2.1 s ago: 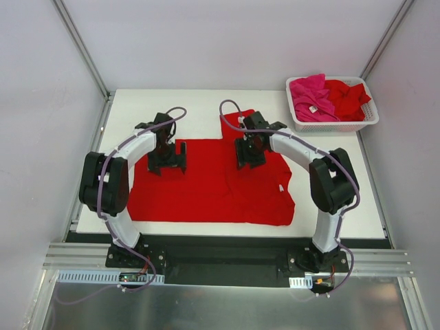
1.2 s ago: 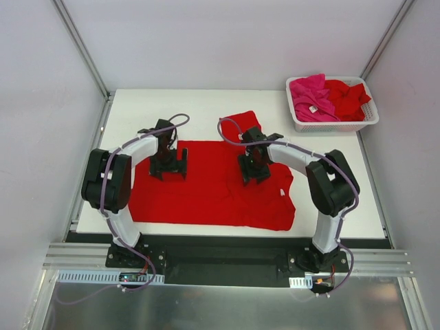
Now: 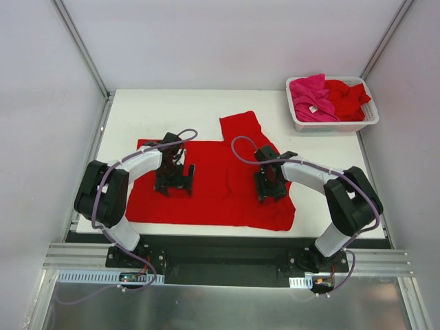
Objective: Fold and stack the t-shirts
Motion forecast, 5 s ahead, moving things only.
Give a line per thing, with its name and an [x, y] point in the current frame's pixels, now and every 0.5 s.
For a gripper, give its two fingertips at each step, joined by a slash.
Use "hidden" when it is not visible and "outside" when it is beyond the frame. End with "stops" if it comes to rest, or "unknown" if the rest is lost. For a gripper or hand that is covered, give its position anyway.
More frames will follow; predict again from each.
robot's left gripper: [169, 195]/[191, 195] [169, 200]/[191, 202] [170, 199]/[192, 201] [170, 184]/[193, 186] [172, 187]/[196, 190] [174, 191]/[197, 194] [174, 192]/[197, 195] [175, 193]/[199, 197] stops
robot's right gripper: [261, 202]/[274, 200] [261, 207]/[273, 205] [261, 214]/[274, 210] [259, 194]/[271, 190] [264, 184]/[273, 182] [262, 175]/[271, 175] [263, 178]/[266, 178] [264, 171]/[264, 171] [266, 161]/[266, 161] [269, 158]/[269, 158] [266, 144]/[266, 144]

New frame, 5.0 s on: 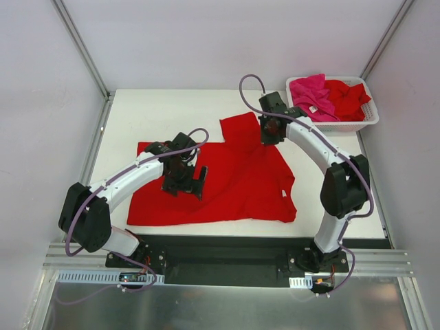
robot's left gripper: [178, 195]/[201, 199] [178, 195]/[201, 199] [178, 195]/[202, 198] [159, 186]/[185, 183] [147, 187]/[173, 180] [146, 186]/[172, 180] [146, 185]/[172, 180] [146, 185]/[172, 180] [147, 185]/[174, 181] [152, 184]/[178, 182] [161, 170]/[184, 169]
robot's right gripper: [266, 144]/[266, 144] [258, 148]/[268, 147] [246, 147]/[255, 146] [232, 161]/[240, 159] [234, 163]/[242, 161] [237, 167]/[239, 167] [233, 161]/[233, 161] [227, 157]/[227, 157] [220, 165]/[240, 160] [250, 185]/[273, 181] [259, 205]/[282, 200]

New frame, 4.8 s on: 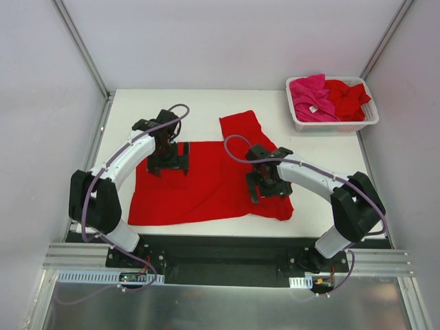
robot's left gripper: [160, 175]/[185, 175] [164, 163]/[187, 162] [161, 167]/[183, 165] [158, 161]/[179, 159] [141, 160]/[166, 155] [123, 198]/[148, 187] [126, 202]/[148, 190] [131, 196]/[143, 190] [130, 200]/[144, 194] [133, 196]/[140, 193] [135, 195]/[138, 194]
robot's right gripper: [258, 203]/[281, 198] [261, 207]/[284, 201] [261, 210]/[283, 204] [270, 211]/[292, 203] [241, 192]/[263, 183] [237, 208]/[257, 198] [237, 211]/[256, 201] [237, 213]/[256, 202] [237, 214]/[256, 203] stops

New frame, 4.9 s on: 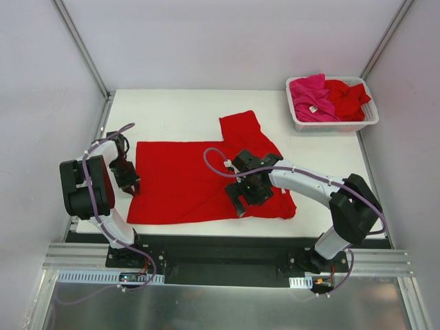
robot's left gripper: [135, 195]/[138, 194] [133, 195]/[135, 194] [134, 192]/[134, 192] [130, 181]/[131, 181] [129, 177]/[130, 177] [128, 172]/[130, 171] [124, 172]/[134, 168] [129, 188]/[144, 182] stops
robot's right gripper: [239, 215]/[258, 205] [239, 216]/[258, 205] [240, 217]/[258, 206] [240, 218]/[258, 207] [241, 206]/[261, 197] [242, 205]/[262, 196] [241, 202]/[261, 194] [225, 186]/[244, 177] [213, 190]/[224, 182] [214, 195]/[224, 186] [208, 196]/[218, 187]

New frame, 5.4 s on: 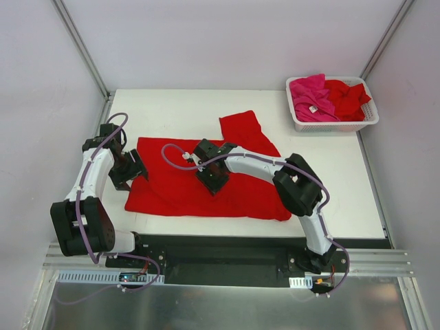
robot's left gripper: [131, 189]/[147, 180] [131, 189]/[147, 180] [131, 189]/[148, 180] [131, 190]/[150, 179] [136, 182]/[155, 174] [155, 170]/[176, 163] [156, 172]/[178, 166] [153, 173]/[175, 168] [150, 176]/[173, 170] [147, 194]/[171, 188] [147, 196]/[170, 191]
robot's right gripper: [213, 195]/[217, 190] [216, 188]/[216, 188] [219, 183]/[219, 183] [213, 189]/[229, 175] [210, 183]/[227, 169] [246, 182]/[266, 173] [243, 189]/[263, 180] [247, 188]/[267, 180] [253, 188]/[274, 180] [257, 218]/[278, 209] [257, 211]/[278, 202]

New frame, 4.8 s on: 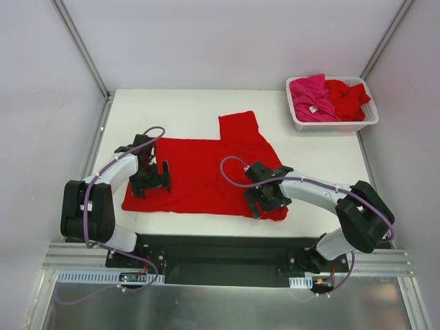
robot's left gripper: [146, 197]/[169, 192] [147, 196]/[170, 191] [144, 196]/[166, 189] [142, 195]/[164, 186] [141, 172]/[163, 164] [144, 186]/[166, 178] [147, 188]/[169, 180] [147, 188]/[169, 180] [149, 191]/[171, 184] stops
robot's right gripper: [258, 217]/[279, 208] [255, 209]/[275, 199] [259, 207]/[280, 200] [262, 206]/[283, 198] [253, 187]/[274, 180] [238, 167]/[259, 160] [221, 159]/[241, 153] [209, 165]/[226, 159] [213, 165]/[222, 162] [212, 164]/[217, 163] [215, 163]/[215, 163]

